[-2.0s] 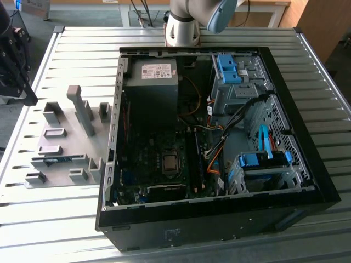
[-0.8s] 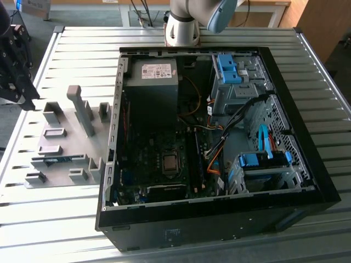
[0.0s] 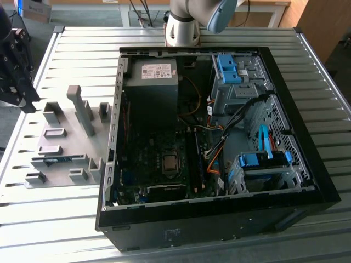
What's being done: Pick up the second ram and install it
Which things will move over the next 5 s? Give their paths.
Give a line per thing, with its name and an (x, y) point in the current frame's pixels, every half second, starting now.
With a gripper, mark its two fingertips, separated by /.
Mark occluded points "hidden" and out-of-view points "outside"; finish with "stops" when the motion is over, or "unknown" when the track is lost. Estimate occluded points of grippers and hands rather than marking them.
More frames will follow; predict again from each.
gripper: (38, 100)/(34, 112) (39, 101)/(35, 113) (40, 102)/(35, 114) (40, 103)/(36, 115) (41, 104)/(36, 116) (41, 105)/(37, 117) (42, 105)/(37, 117) (42, 106)/(37, 117) (42, 107)/(38, 118) (43, 108)/(39, 120) (44, 110)/(39, 122)

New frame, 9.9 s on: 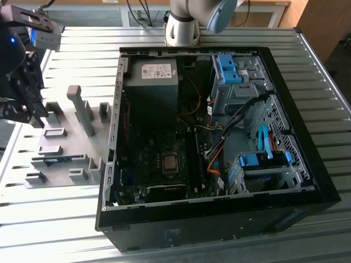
gripper: (47, 116)/(43, 128) (48, 117)/(43, 128) (48, 117)/(43, 128) (48, 117)/(43, 129) (49, 119)/(44, 130) (49, 120)/(44, 131) (50, 122)/(45, 133) (50, 122)/(45, 133) (51, 123)/(46, 134) stops

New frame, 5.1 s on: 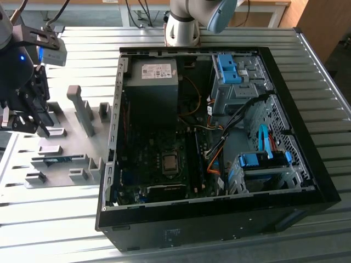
gripper: (52, 125)/(48, 136) (53, 127)/(49, 138) (54, 130)/(50, 141) (55, 132)/(51, 143) (54, 134)/(51, 145) (54, 136)/(51, 147) (55, 138)/(51, 149) (55, 140)/(51, 151) (56, 143)/(51, 153) (57, 145)/(52, 154) (57, 146)/(53, 156)

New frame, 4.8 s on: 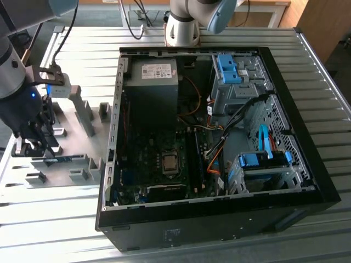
gripper: (57, 146)/(53, 156) (57, 147)/(54, 157) (58, 148)/(54, 158) (58, 150)/(55, 159) (59, 151)/(55, 160) (60, 153)/(56, 161) (60, 154)/(56, 162) stops

